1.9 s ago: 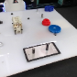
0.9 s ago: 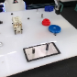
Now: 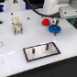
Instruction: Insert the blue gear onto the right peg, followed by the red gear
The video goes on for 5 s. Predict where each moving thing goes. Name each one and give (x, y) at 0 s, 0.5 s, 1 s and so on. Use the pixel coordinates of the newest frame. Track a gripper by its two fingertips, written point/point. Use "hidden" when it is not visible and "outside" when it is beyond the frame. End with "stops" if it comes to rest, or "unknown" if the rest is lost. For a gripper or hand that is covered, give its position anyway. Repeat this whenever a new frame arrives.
blue gear: (55, 29) (55, 29) (55, 29) (56, 29) (57, 28) (57, 27) (57, 27) (54, 30) (52, 35) (49, 40) (46, 42)
gripper: (53, 29)/(71, 27) (44, 34)/(62, 32) (44, 34)/(61, 33) (44, 34)/(61, 32) (48, 33)/(59, 32) (50, 30)/(63, 28) (47, 29)/(61, 28) (42, 32)/(58, 30) (38, 38)/(56, 37) (35, 45)/(52, 43) (31, 47)/(48, 45)

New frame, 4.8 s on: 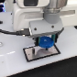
blue gear: (46, 42) (46, 41) (46, 42) (47, 42) (47, 42) (48, 42) (48, 43) (48, 43) stops
gripper: (31, 47)/(49, 45) (31, 46)/(49, 44) (31, 47)/(48, 45) (33, 46)/(50, 44) (32, 47)/(50, 45) (33, 46)/(51, 44) (33, 48)/(51, 46) stops

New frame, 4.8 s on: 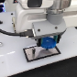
blue gear: (48, 43) (49, 43) (49, 43) (48, 43) (49, 41) (47, 41) (46, 42) (47, 42) (48, 43) (49, 43) (50, 43)
gripper: (34, 48)/(51, 45) (34, 47)/(52, 45) (34, 48)/(51, 46) (34, 48)/(51, 46) (34, 45)/(52, 43) (31, 46)/(49, 44) (30, 47)/(48, 45) (33, 46)/(51, 44) (33, 48)/(50, 46) (34, 48)/(51, 46) (35, 48)/(53, 46)

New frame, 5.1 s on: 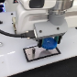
blue gear: (49, 43) (49, 45) (48, 48) stops
red gear: hidden hidden hidden hidden hidden (46, 22) (46, 22) (46, 22) (46, 22) (46, 22) (48, 21)
gripper: (35, 48)/(52, 46) (35, 51)/(52, 48) (34, 55)/(50, 53) (35, 54)/(52, 52) (35, 43)/(60, 40) (34, 31)/(56, 29) (33, 23)/(52, 22) (35, 21)/(52, 20) (36, 25)/(52, 24) (36, 27)/(51, 26) (41, 26)/(48, 26)

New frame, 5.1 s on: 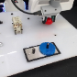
red gear: (49, 21) (52, 16) (56, 14) (59, 13) (63, 17) (64, 24) (62, 32) (57, 38) (52, 42) (50, 44) (50, 42)
gripper: (41, 25)/(49, 24) (45, 16)/(54, 15) (47, 13)/(57, 12) (52, 13)/(62, 12) (55, 17)/(67, 16) (56, 25)/(69, 24) (52, 35)/(65, 33) (46, 42)/(59, 41) (40, 46)/(53, 44) (38, 49)/(50, 47) (38, 46)/(51, 44)

